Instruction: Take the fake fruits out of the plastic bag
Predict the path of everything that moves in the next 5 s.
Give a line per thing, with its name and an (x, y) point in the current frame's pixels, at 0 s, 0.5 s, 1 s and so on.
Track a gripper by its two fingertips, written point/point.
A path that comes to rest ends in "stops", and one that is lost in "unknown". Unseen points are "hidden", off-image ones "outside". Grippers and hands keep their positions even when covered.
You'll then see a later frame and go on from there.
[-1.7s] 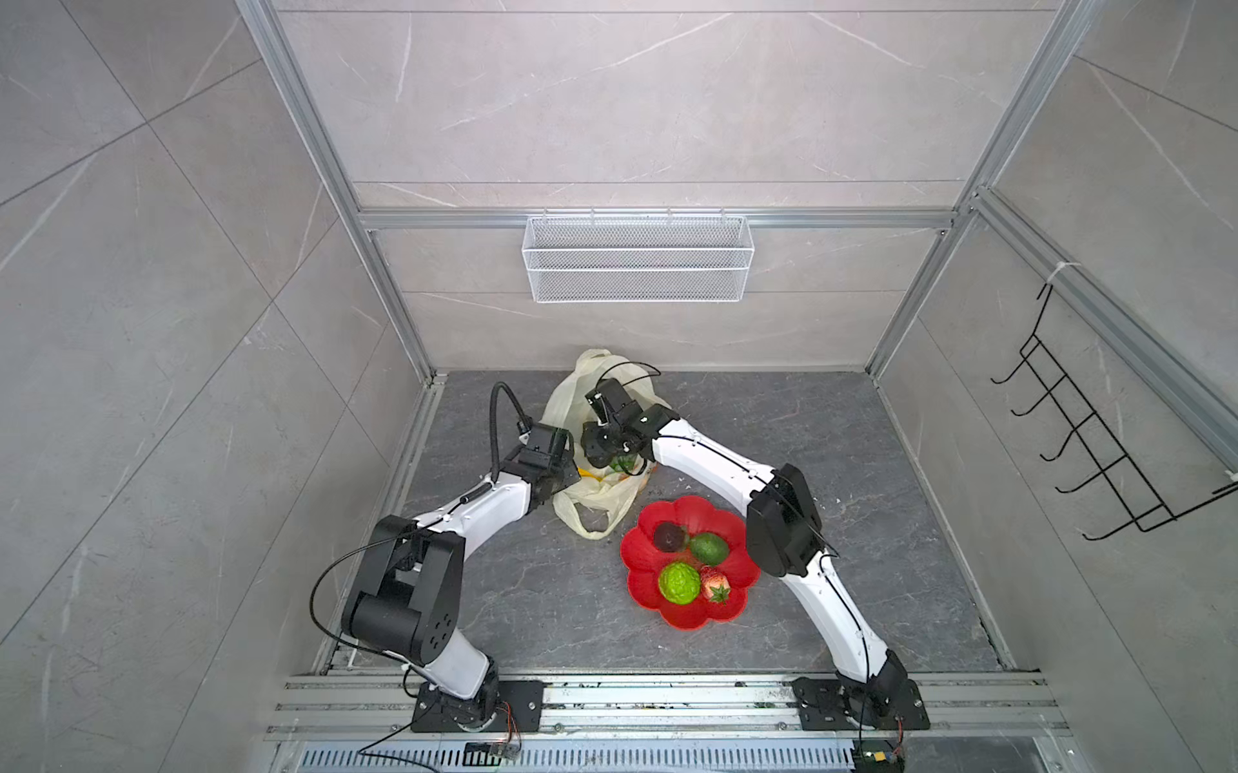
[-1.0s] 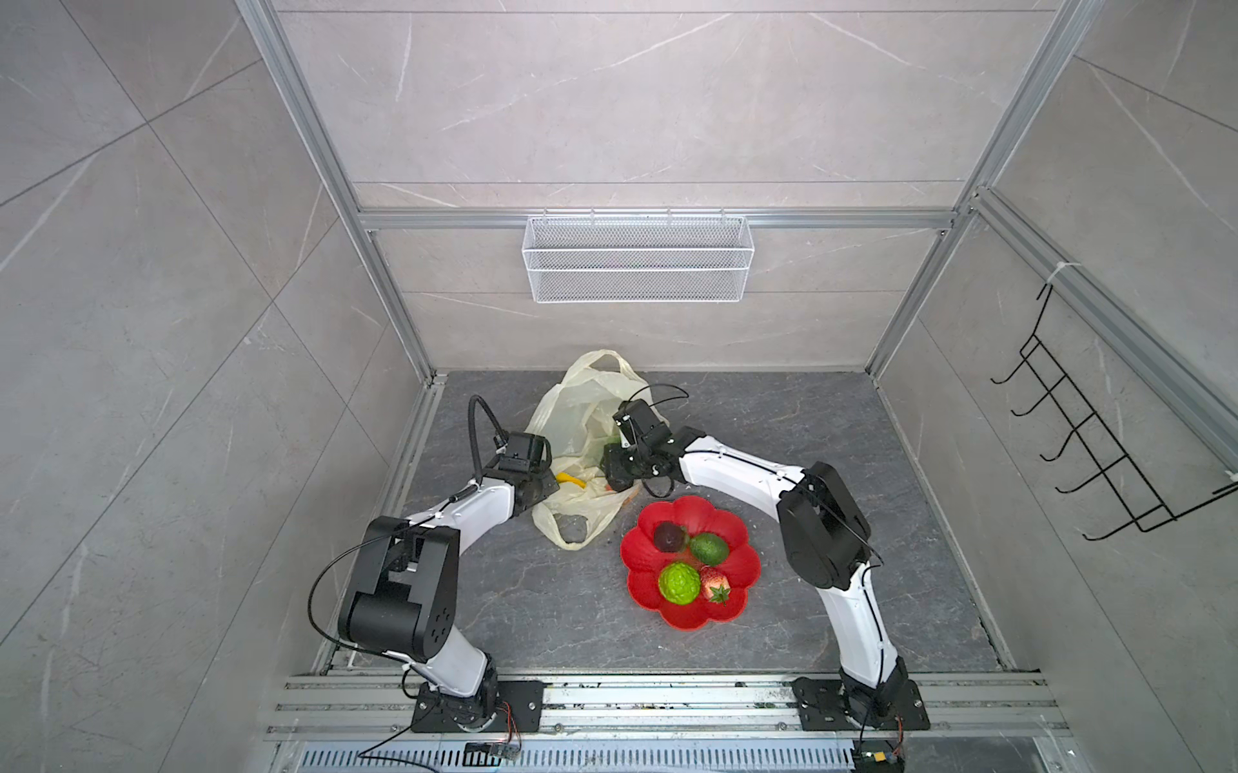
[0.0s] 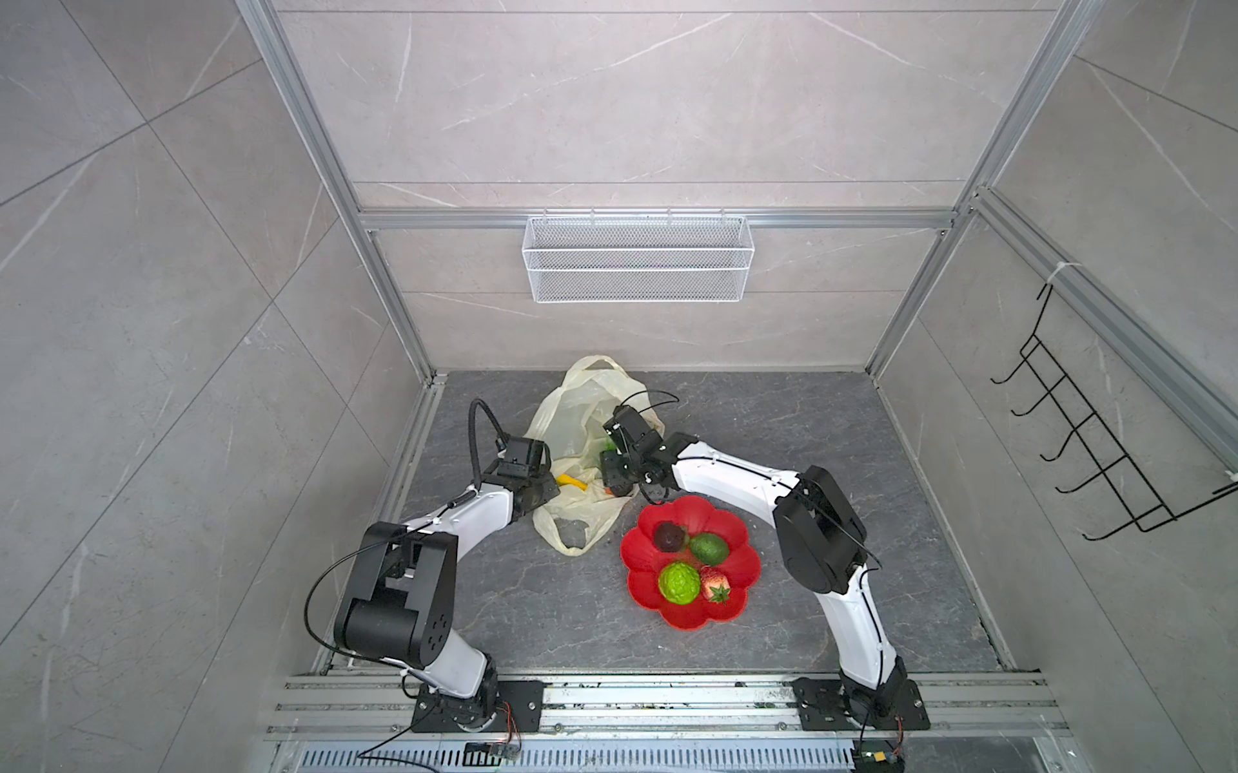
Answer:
dark avocado: (615, 473) (630, 476) (649, 494) (657, 539) (648, 552) stops
left gripper: (557, 487)/(553, 493) (557, 487)/(553, 493) (557, 487)/(553, 493) (557, 487)/(553, 493) (557, 487)/(553, 493) (557, 487)/(553, 493) (563, 499)/(559, 505) (577, 501)/(573, 506) stops
right gripper: (606, 470)/(625, 483) (621, 472)/(640, 483) (640, 490)/(659, 500) (647, 536)/(667, 549) (638, 548)/(659, 560) (636, 552)/(659, 564) (627, 494)/(644, 507) (612, 458)/(630, 472) (638, 458)/(653, 473) (643, 448)/(657, 464) (637, 440)/(657, 455)

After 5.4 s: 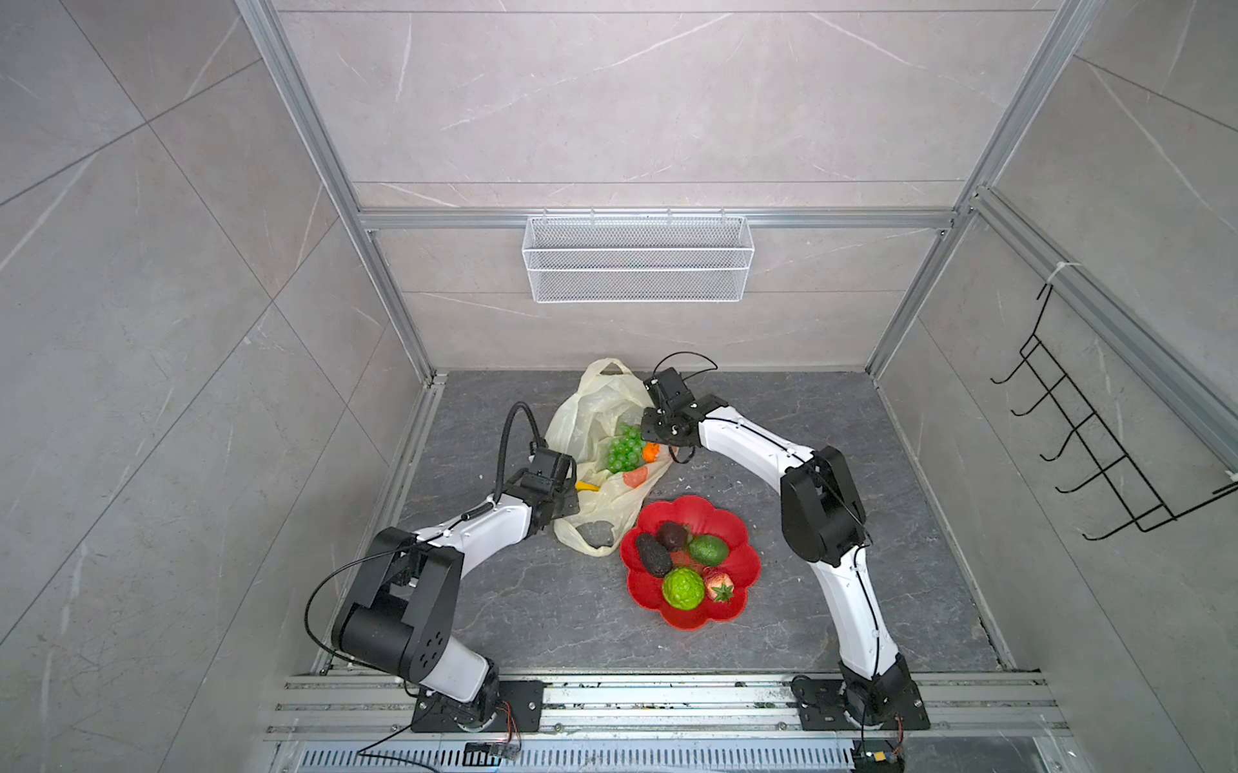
orange: (648, 452) (650, 456) (648, 454) (646, 446) (641, 449) (677, 487) (685, 524) (687, 539) (684, 547) stops
right gripper: (640, 437)/(660, 450) (642, 441)/(662, 454) (642, 439)/(662, 453) (641, 434)/(660, 446) (637, 438)/(655, 452) (675, 475)/(691, 491) (679, 512)/(696, 528) (679, 528)/(698, 543) (675, 537)/(696, 550) (651, 527)/(672, 539) (615, 504)/(634, 516)

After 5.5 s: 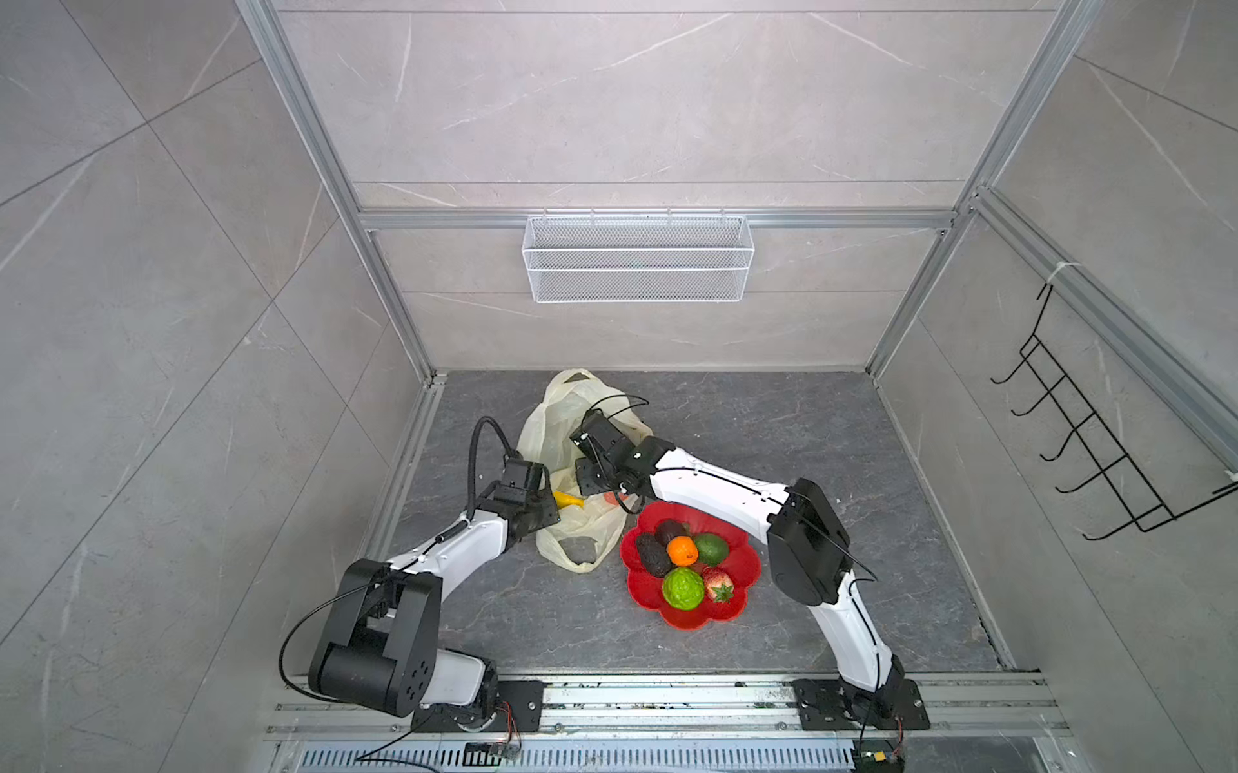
yellow banana: (567, 499) (575, 502) (578, 500) (577, 497) (569, 497) (567, 497) (570, 497) (576, 491) (579, 484) (582, 462) (648, 490)
right gripper: (578, 481)/(596, 493) (593, 497)/(610, 509) (606, 488)/(624, 500) (602, 477)/(620, 489) (567, 475)/(584, 491) (561, 491)/(576, 504) (558, 498)/(573, 511) (561, 493)/(576, 506) (561, 481)/(575, 493) (559, 458)/(575, 470) (626, 486)/(642, 496)

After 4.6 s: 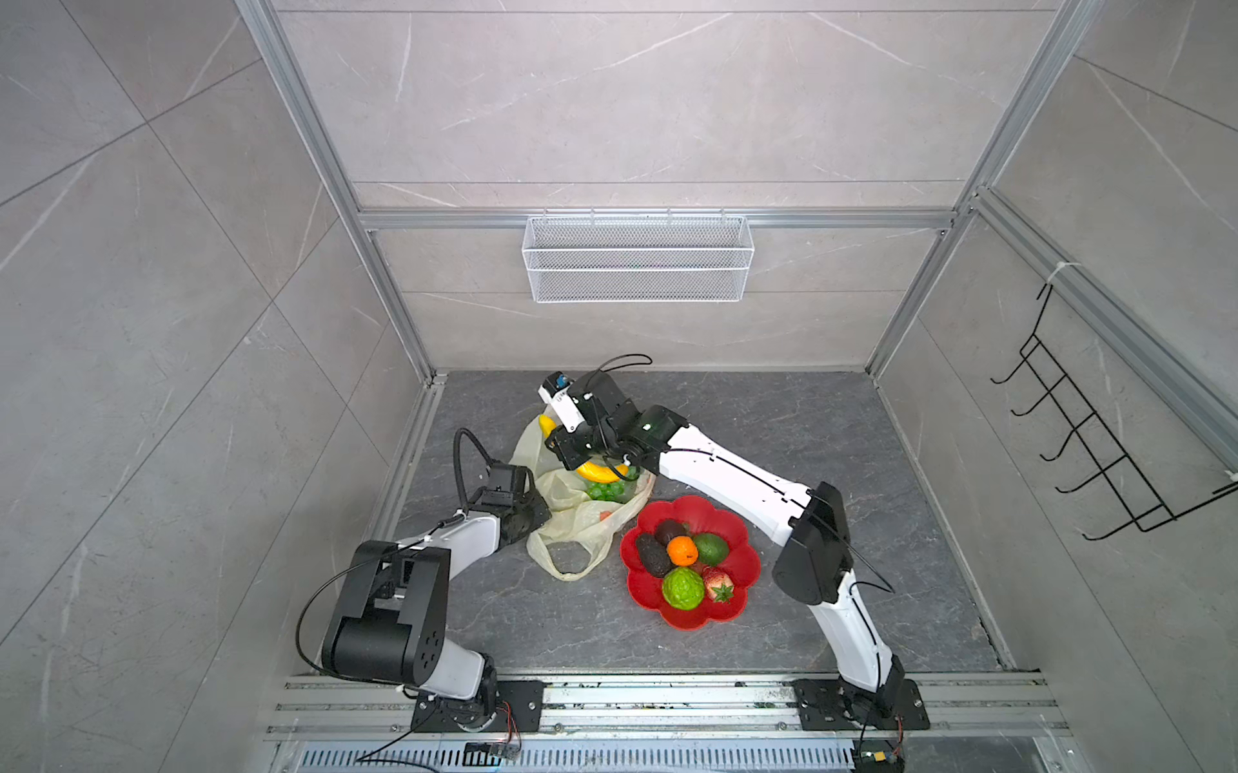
pale yellow plastic bag: (582, 473) (582, 473) (582, 473) (582, 473) (582, 473) (582, 473) (582, 473) (579, 472) (563, 490) (563, 498) (568, 500)
yellow banana: (582, 458) (658, 495) (677, 566) (671, 586) (665, 595) stops
green grape bunch: (611, 481) (611, 479) (615, 475) (615, 475) (615, 475) (615, 475) (615, 475) (613, 475) (594, 489) stops
left gripper: (549, 510)/(545, 516) (545, 510)/(542, 516) (545, 510)/(542, 516) (545, 510)/(542, 516) (545, 510)/(542, 516) (545, 510)/(542, 516) (545, 510)/(541, 516) (540, 508)/(536, 514) (534, 532)/(530, 538) (547, 533)/(543, 538) (559, 531)/(555, 537)
right gripper: (559, 454)/(575, 466) (636, 491)/(652, 501) (652, 564)/(669, 568) (650, 587)/(668, 585) (648, 598)/(665, 592) (648, 601)/(666, 593) (646, 598)/(669, 590) (646, 572)/(666, 584) (601, 505)/(617, 520) (590, 480)/(606, 496) (591, 479)/(606, 493)

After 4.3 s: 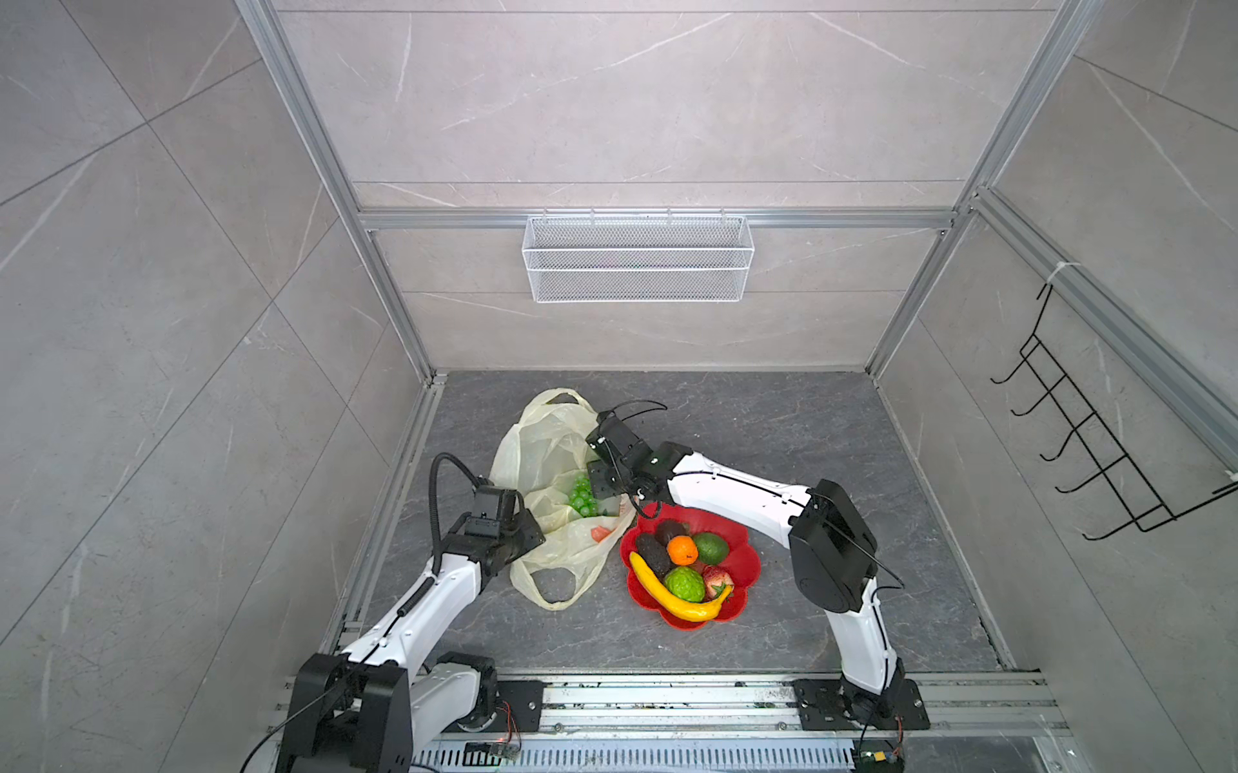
pale yellow plastic bag: (561, 497) (566, 499) (572, 502) (578, 502) (578, 502) (578, 502) (578, 502) (575, 497) (574, 483) (575, 470) (571, 468)
green grape bunch: (586, 493) (588, 493) (590, 493) (595, 495) (596, 495) (595, 492) (594, 491) (593, 486) (590, 478) (596, 477) (624, 480)
left gripper: (542, 533)/(538, 539) (554, 532)/(550, 537) (566, 530)/(562, 536) (579, 533)/(575, 539) (580, 533)/(576, 539) (580, 533)/(576, 539) (580, 533)/(576, 539) (576, 531)/(572, 537) (572, 519)/(568, 524) (564, 503)/(560, 508) (548, 496)/(544, 502)
right gripper: (590, 481)/(606, 497) (591, 479)/(606, 494) (592, 478)/(606, 491) (583, 472)/(599, 486) (577, 470)/(595, 485) (581, 470)/(594, 481) (585, 469)/(594, 476) (586, 460)/(594, 466) (584, 451)/(592, 458) (590, 451)/(598, 459) (618, 454)/(626, 462)

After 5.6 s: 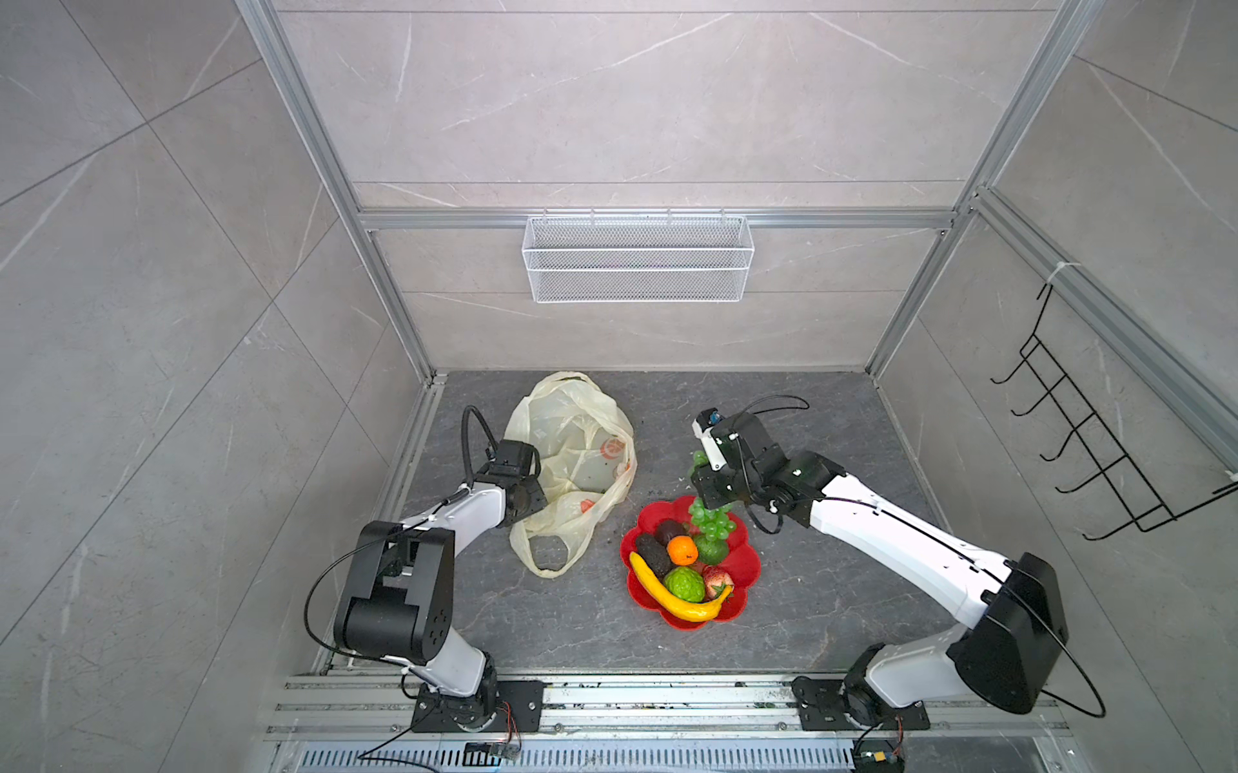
pale yellow plastic bag: (569, 470) (569, 470) (569, 470) (569, 470) (569, 470) (569, 470) (569, 470) (570, 469) (585, 451) (634, 409) (656, 395)
green grape bunch: (710, 508) (725, 543) (723, 547) (719, 546) (718, 543) (718, 540) (722, 537) stops
left gripper: (545, 499)/(542, 504) (545, 499)/(542, 504) (545, 499)/(542, 504) (545, 499)/(542, 504) (545, 499)/(542, 504) (545, 499)/(542, 504) (545, 499)/(542, 504) (546, 498)/(543, 503) (561, 479)/(558, 485) (596, 415)/(594, 421) (614, 393)/(612, 398)
right gripper: (698, 483)/(706, 491) (718, 520)/(725, 526) (710, 525)/(718, 530) (702, 524)/(710, 530) (696, 522)/(703, 528) (701, 517)/(714, 529) (712, 509)/(729, 528) (715, 514)/(732, 533) (732, 508)/(745, 529) (770, 531)/(783, 550) (775, 539)/(790, 558)

